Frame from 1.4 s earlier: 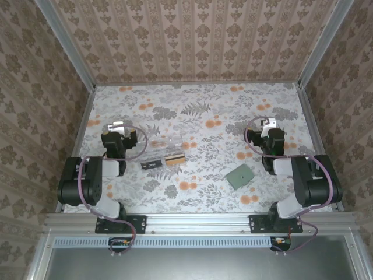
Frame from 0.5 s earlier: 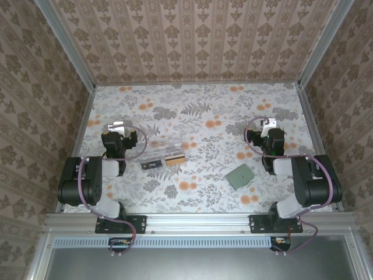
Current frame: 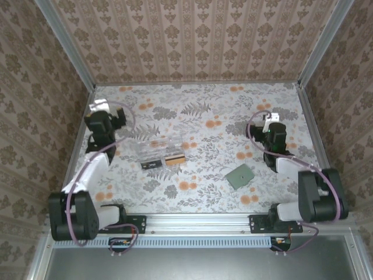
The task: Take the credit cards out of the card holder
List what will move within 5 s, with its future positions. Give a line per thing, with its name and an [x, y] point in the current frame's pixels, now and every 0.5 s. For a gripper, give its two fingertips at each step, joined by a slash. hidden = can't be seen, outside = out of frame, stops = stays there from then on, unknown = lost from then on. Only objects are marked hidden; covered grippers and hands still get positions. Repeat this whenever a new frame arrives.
green card holder: [240, 176] [240, 176] [240, 176] [240, 176] [224, 171] [217, 168] [217, 166] [218, 166] [218, 166] [217, 167] [214, 167]
robot's left gripper: [94, 116]/[116, 111] [116, 121]/[137, 114] [178, 143]/[200, 148] [175, 146]/[197, 151] [176, 150]/[197, 155] [173, 149]/[194, 152] [166, 149]/[185, 150] [166, 150]/[185, 150] [166, 150]/[186, 150] [174, 152]/[191, 153] [201, 164]/[201, 164]
robot's right gripper: [251, 125]/[272, 125] [258, 114]/[275, 123] [239, 161]/[257, 169] [233, 177]/[252, 184] [209, 164]/[228, 167] [214, 162]/[225, 160] [216, 169]/[224, 167] [215, 166]/[223, 164] [220, 167]/[224, 167] [221, 166]/[222, 166] [216, 165]/[217, 165]

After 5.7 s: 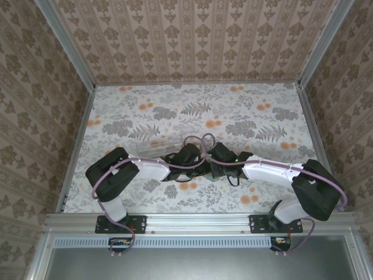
green card holder: [215, 169] [216, 167] [217, 164] [220, 167] [227, 167] [226, 167] [227, 168] [228, 169] [228, 169] [217, 169] [217, 169]
robot's left gripper: [209, 170]/[209, 170] [211, 169]/[212, 169] [201, 165]/[210, 163] [195, 153]/[206, 152] [198, 158]/[208, 157] [199, 158]/[209, 158] [201, 158]/[209, 158] [209, 165]/[211, 165] [211, 164]/[214, 164] [208, 165]/[211, 165] [202, 165]/[208, 165]
robot's right gripper: [216, 168]/[216, 168] [221, 166]/[222, 166] [226, 160]/[226, 160] [228, 155]/[228, 155] [242, 162]/[254, 164] [234, 153]/[245, 153] [234, 163]/[239, 163] [237, 166]/[242, 167] [241, 168]/[246, 169] [231, 170]/[235, 171] [230, 171]/[234, 172]

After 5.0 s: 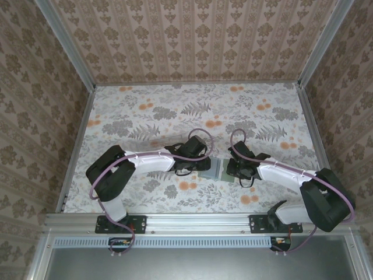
robot's left gripper: [202, 165]/[208, 165] [204, 167]/[210, 167] [207, 167]/[216, 166] [209, 166]/[218, 166] [217, 166]/[225, 166] [222, 167]/[230, 167] [213, 163]/[215, 163] [214, 166]/[217, 166] [219, 167]/[222, 167] stops
robot's right gripper: [230, 171]/[234, 172] [230, 171]/[234, 172] [230, 171]/[235, 172] [230, 171]/[234, 172] [230, 170]/[235, 172] [241, 164]/[247, 167] [233, 164]/[236, 165] [232, 170]/[234, 170] stops

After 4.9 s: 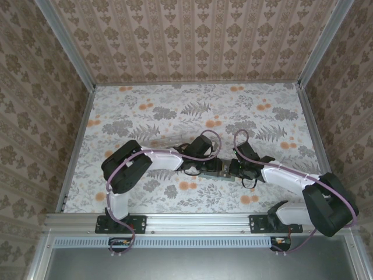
black credit card: [225, 169] [225, 169] [225, 169] [225, 169] [223, 168] [219, 167] [214, 166] [206, 161] [187, 150] [169, 146] hidden
robot's left gripper: [218, 169]/[221, 169] [217, 169]/[221, 169] [216, 169]/[220, 169] [218, 170]/[220, 169] [217, 169]/[217, 169] [212, 168]/[212, 168] [208, 166]/[208, 166] [203, 163]/[203, 163] [180, 152]/[180, 152] [160, 155]/[160, 155] [150, 162]/[150, 162]
robot's right gripper: [232, 171]/[233, 171] [232, 171]/[233, 171] [232, 171]/[233, 171] [232, 171]/[233, 171] [232, 171]/[232, 171] [232, 170]/[233, 171] [232, 170]/[233, 171] [231, 165]/[234, 166] [220, 147]/[239, 148] [215, 144]/[232, 144] [219, 143]/[237, 143]

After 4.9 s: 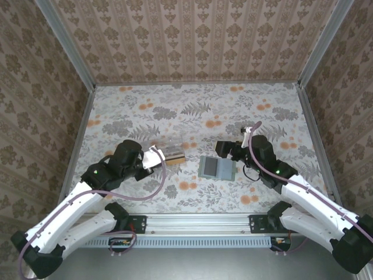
robot's left gripper: [151, 158]/[151, 158] [146, 165]/[146, 165] [147, 168]/[147, 168] [147, 168]/[147, 168] [148, 165]/[148, 165] [148, 165]/[148, 165] [147, 167]/[147, 167] [148, 166]/[148, 166] [149, 165]/[149, 165] [148, 163]/[148, 166] [149, 157]/[151, 167]
robot's right gripper: [218, 143]/[235, 143] [221, 144]/[240, 144] [222, 143]/[240, 144] [223, 144]/[241, 145] stops

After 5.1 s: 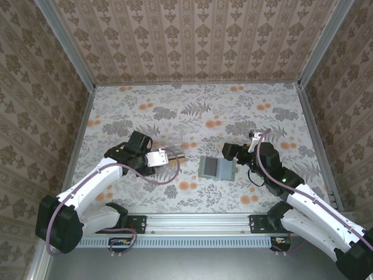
robot's left gripper: [150, 158]/[152, 169] [149, 160]/[151, 172] [148, 158]/[150, 168] [146, 156]/[148, 166] [146, 156]/[148, 165] [142, 136]/[154, 154] [132, 131]/[154, 138] [159, 142]/[176, 146] [197, 159]/[197, 159] [204, 169]/[205, 170] [203, 169]/[206, 169]
robot's right gripper: [225, 145]/[243, 146] [225, 145]/[243, 147] [224, 146]/[242, 147] [224, 146]/[242, 148] [223, 147]/[241, 148] [222, 149]/[240, 151] [222, 148]/[241, 150] [222, 157]/[240, 158] [221, 162]/[235, 164] [226, 168]/[229, 168] [228, 169]/[230, 169]

